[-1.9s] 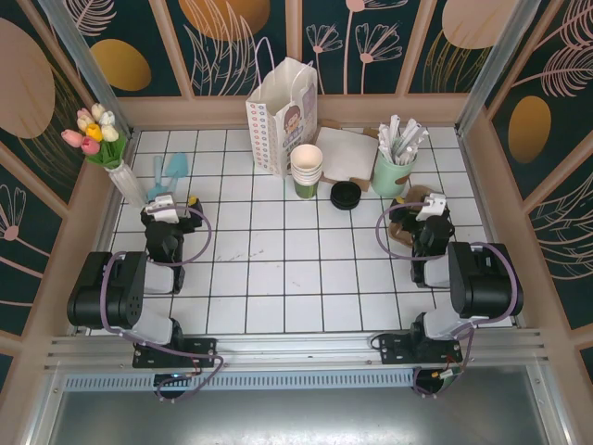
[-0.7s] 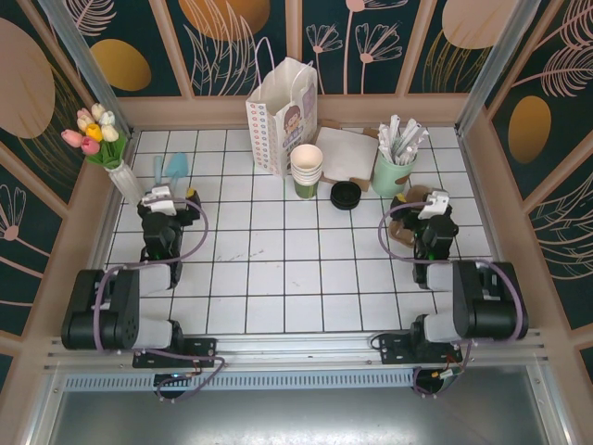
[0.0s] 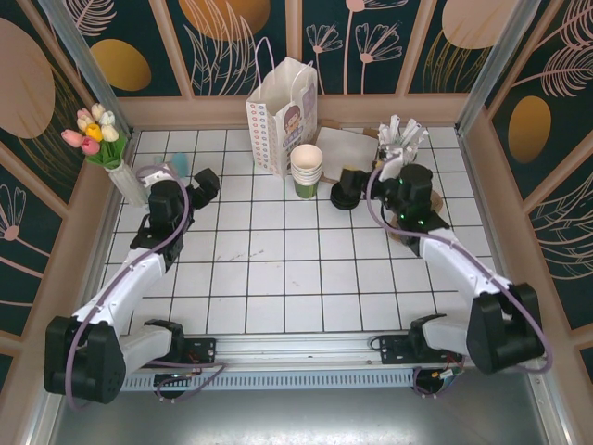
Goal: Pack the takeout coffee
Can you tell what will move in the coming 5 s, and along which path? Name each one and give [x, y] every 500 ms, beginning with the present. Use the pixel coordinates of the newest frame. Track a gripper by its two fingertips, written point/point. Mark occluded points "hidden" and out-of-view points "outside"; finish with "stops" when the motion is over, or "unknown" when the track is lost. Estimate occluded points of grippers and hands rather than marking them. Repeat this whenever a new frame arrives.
green paper cup: [307, 165] [307, 165] [307, 165] [307, 164] [307, 164] [306, 162] [304, 158] [304, 148] [304, 139] [289, 179] [288, 195]
robot's left gripper: [183, 190]/[208, 173] [204, 204]/[227, 187] [239, 198]/[262, 184] [248, 189]/[271, 176] [254, 186]/[276, 173] [255, 188]/[277, 175] [252, 190]/[275, 176] [254, 184]/[277, 170] [242, 180]/[267, 166] [214, 192]/[240, 175] [211, 198]/[237, 180]
robot's right gripper: [344, 168]/[373, 164] [317, 143]/[345, 142] [312, 143]/[333, 143] [314, 149]/[329, 148] [318, 152]/[324, 152] [319, 149]/[320, 149] [316, 145]/[316, 145] [319, 133]/[319, 133] [323, 120]/[323, 120] [306, 179]/[307, 179] [305, 201]/[305, 201]

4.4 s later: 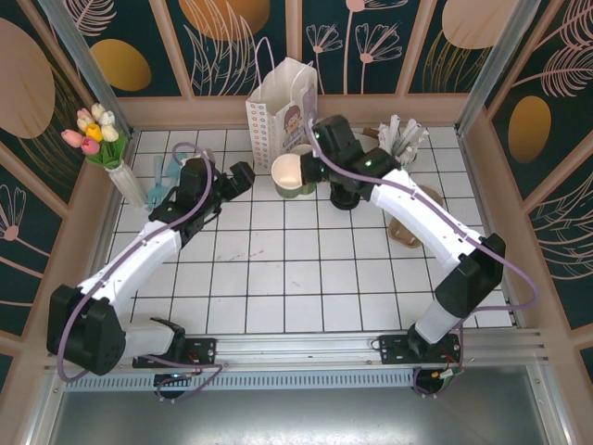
green paper cup: [289, 175] [288, 192] [287, 208] [286, 222] stops
black plastic lid: [346, 193] [346, 193] [346, 193] [346, 193] [346, 193] [346, 193] [346, 193] [345, 193] [344, 192] [341, 189] [335, 183]
robot's left gripper: [221, 186]/[247, 171] [209, 198]/[235, 180] [221, 197]/[246, 181] [230, 200]/[255, 186] [218, 212]/[243, 194] [228, 235]/[251, 216] [232, 239]/[256, 220] [236, 241]/[261, 224] [238, 240]/[263, 225] [242, 241]/[266, 225] [243, 241]/[268, 226]
robot's right gripper: [307, 163]/[307, 163] [306, 198]/[306, 198] [304, 207]/[304, 207] [294, 204]/[309, 205] [344, 180]/[371, 196] [355, 190]/[374, 207] [354, 188]/[366, 198] [354, 189]/[363, 195] [355, 191]/[361, 194] [357, 191]/[360, 193] [359, 187]/[361, 188]

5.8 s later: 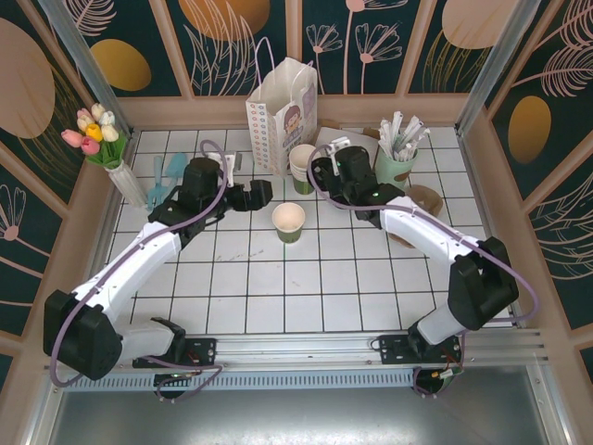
black plastic lid: [325, 173] [305, 174] [285, 174] [275, 174] [279, 170] [289, 160] [293, 154] [294, 152] [294, 154] [293, 153] [295, 146]
robot's left gripper: [240, 187]/[269, 187] [258, 168]/[280, 175] [263, 168]/[279, 175] [263, 170]/[270, 173] [267, 168]/[269, 169] [274, 158]/[276, 158] [279, 154]/[281, 154] [281, 152]/[283, 152] [280, 155]/[281, 155] [280, 155]/[281, 155] [262, 161]/[281, 168]
robot's right gripper: [337, 168]/[338, 167] [311, 163]/[312, 162] [291, 162]/[292, 161] [287, 161]/[289, 160] [280, 165]/[296, 152] [317, 158]/[342, 154] [300, 155]/[315, 156] [296, 153]/[305, 152] [296, 155]/[305, 154] [295, 158]/[299, 158] [304, 150]/[309, 149]

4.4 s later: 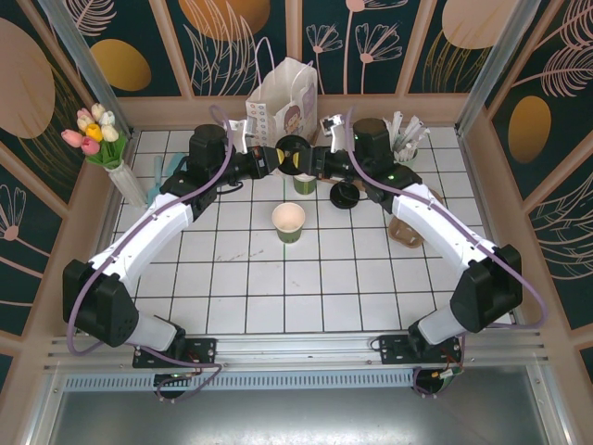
black plastic lid: [293, 155] [295, 148] [297, 141] [290, 142] [275, 152] [271, 166] [271, 185] [269, 193] [267, 197] [266, 201] [264, 206]
robot's left gripper: [280, 155]/[281, 155] [270, 161]/[284, 164] [236, 152]/[262, 152] [202, 151]/[232, 136] [215, 165]/[244, 155] [222, 163]/[250, 158] [230, 175]/[250, 178] [237, 195]/[253, 199] [243, 195]/[254, 198] [250, 197]/[255, 198] [251, 202]/[252, 202]
robot's right gripper: [294, 158]/[299, 158] [301, 153]/[306, 151] [305, 139]/[311, 135] [295, 143]/[300, 137] [276, 148]/[278, 141] [271, 163]/[270, 159] [270, 183]/[267, 181] [267, 192]/[265, 190] [266, 197]/[264, 195] [263, 202]/[261, 200] [261, 206]/[259, 204]

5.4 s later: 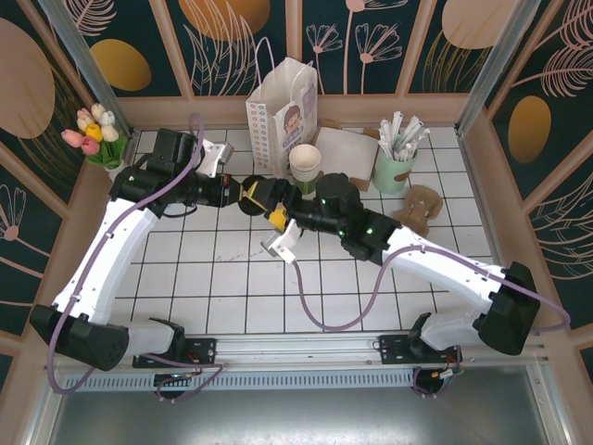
black plastic lid: [254, 195] [231, 178] [237, 196] [252, 208] [270, 211] [288, 214] stops
robot's left gripper: [240, 192]/[241, 192] [215, 178]/[216, 178] [224, 198]/[225, 198] [239, 211]/[240, 210] [266, 226]/[267, 226] [281, 215]/[281, 215] [271, 213]/[272, 213] [274, 212]/[275, 212] stops
robot's right gripper: [266, 215]/[250, 195] [243, 177]/[243, 134] [248, 161]/[279, 142] [277, 172]/[308, 176] [328, 174]/[355, 183] [320, 188]/[339, 197] [310, 197]/[327, 206] [305, 210]/[320, 219] [302, 212]/[317, 221] [306, 216]/[320, 224] [307, 220]/[317, 226]

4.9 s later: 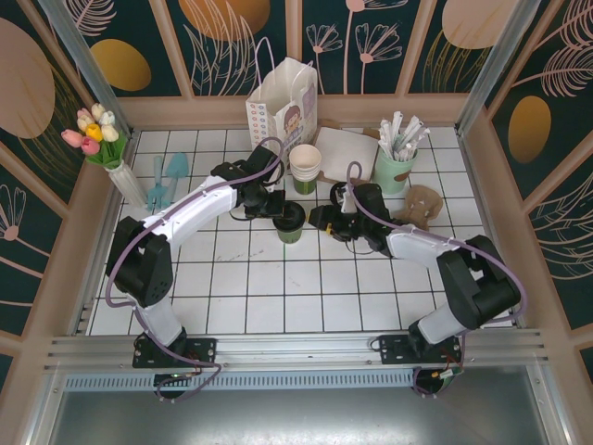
robot's right gripper: [307, 219]/[318, 226] [304, 216]/[312, 221] [305, 214]/[311, 217] [306, 212]/[313, 215] [306, 212]/[313, 216] [302, 211]/[316, 218] [301, 207]/[321, 220] [295, 208]/[314, 222] stops

